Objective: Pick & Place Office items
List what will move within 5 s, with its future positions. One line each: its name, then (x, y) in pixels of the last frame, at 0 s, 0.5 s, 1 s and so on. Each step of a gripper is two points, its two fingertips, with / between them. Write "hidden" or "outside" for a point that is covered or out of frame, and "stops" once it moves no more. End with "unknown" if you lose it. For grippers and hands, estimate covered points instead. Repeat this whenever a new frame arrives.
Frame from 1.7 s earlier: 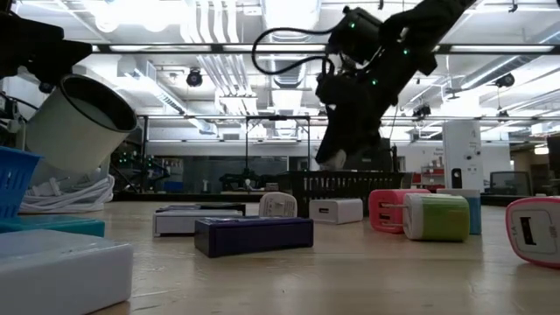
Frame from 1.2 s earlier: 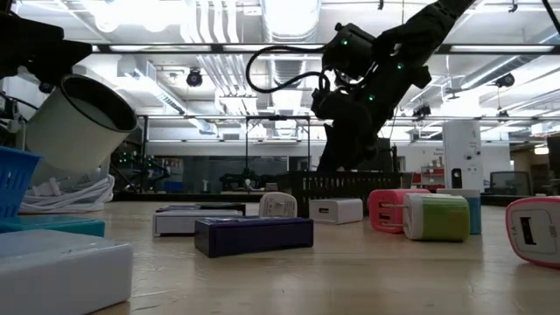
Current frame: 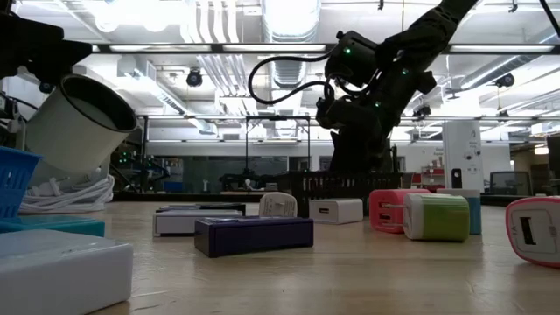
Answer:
robot's right gripper: (324, 189)/(329, 193) (321, 187)/(329, 194) (318, 185)/(326, 191) (306, 125)/(312, 139) (317, 104)/(322, 118) (360, 77)/(365, 97) (452, 101)/(444, 121) (481, 163)/(462, 165) (463, 184)/(452, 178) (451, 210)/(444, 200) (446, 207)/(442, 201)

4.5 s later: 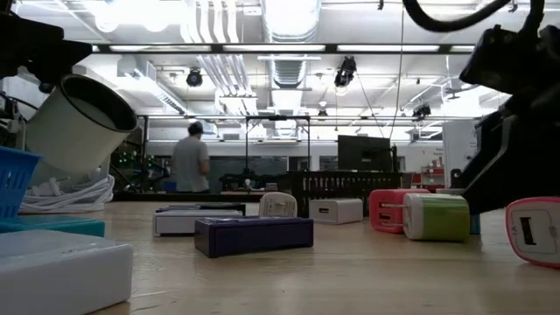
blue charger: (460, 211) (457, 210) (453, 201) (443, 149) (403, 85) (365, 81) (349, 106) (332, 136) (315, 168) hidden hidden
robot's right gripper: (451, 210)/(444, 200) (446, 207)/(442, 201) (444, 206)/(440, 199) (437, 135)/(433, 140) (395, 76)/(396, 85) (358, 72)/(360, 81) (336, 83)/(340, 90) (323, 132)/(329, 134) (304, 167)/(310, 167) (298, 183)/(305, 181) (297, 181)/(304, 179)

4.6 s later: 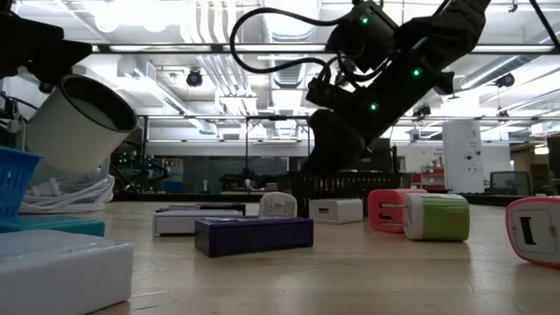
robot's right gripper: (297, 181)/(304, 179) (297, 181)/(304, 179) (296, 182)/(305, 179) (296, 182)/(306, 179) (299, 110)/(307, 118) (356, 47)/(350, 67) (359, 55)/(350, 73) (377, 71)/(368, 93) (433, 200)/(413, 196) (448, 234)/(424, 225) (441, 231)/(426, 226)

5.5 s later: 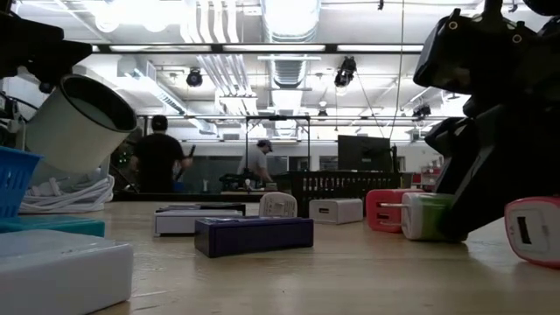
green and white charger: (433, 217) (392, 122) (355, 66) (350, 116) (353, 146) (361, 162) hidden hidden hidden hidden hidden
robot's right gripper: (439, 231)/(424, 225) (392, 128)/(387, 135) (352, 67)/(356, 79) (334, 131)/(344, 135) (345, 150)/(357, 153) (352, 171)/(363, 173) (348, 183)/(358, 186) (344, 181)/(353, 184) (340, 178)/(352, 182) (333, 170)/(346, 176) (332, 141)/(345, 149)

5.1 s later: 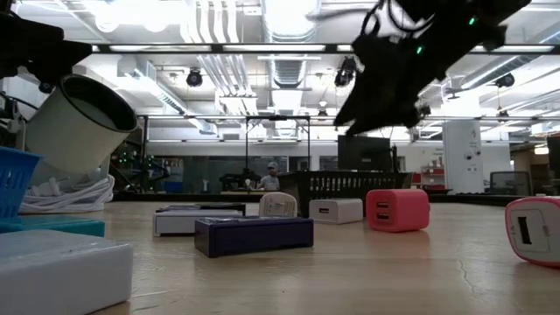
robot's right gripper: (333, 125)/(344, 135) (367, 56)/(367, 76) (411, 91)/(409, 111) (497, 98)/(480, 121) outside/(557, 145) outside outside outside outside/(531, 60) outside/(529, 135) outside/(512, 100)

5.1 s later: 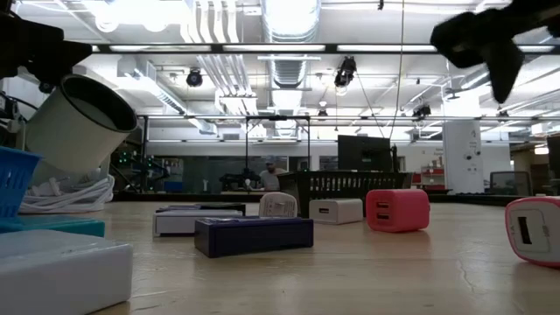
white charger with prongs: hidden hidden hidden hidden hidden hidden hidden (458, 116) (345, 86) (346, 126) (348, 167)
robot's right gripper: outside/(504, 100) outside/(521, 134) outside/(521, 174) outside/(531, 213) outside/(532, 224) outside/(546, 227) outside/(530, 216) (449, 107)/(419, 109) (330, 77)/(330, 84) (320, 141)/(325, 141) (331, 171)/(337, 170)

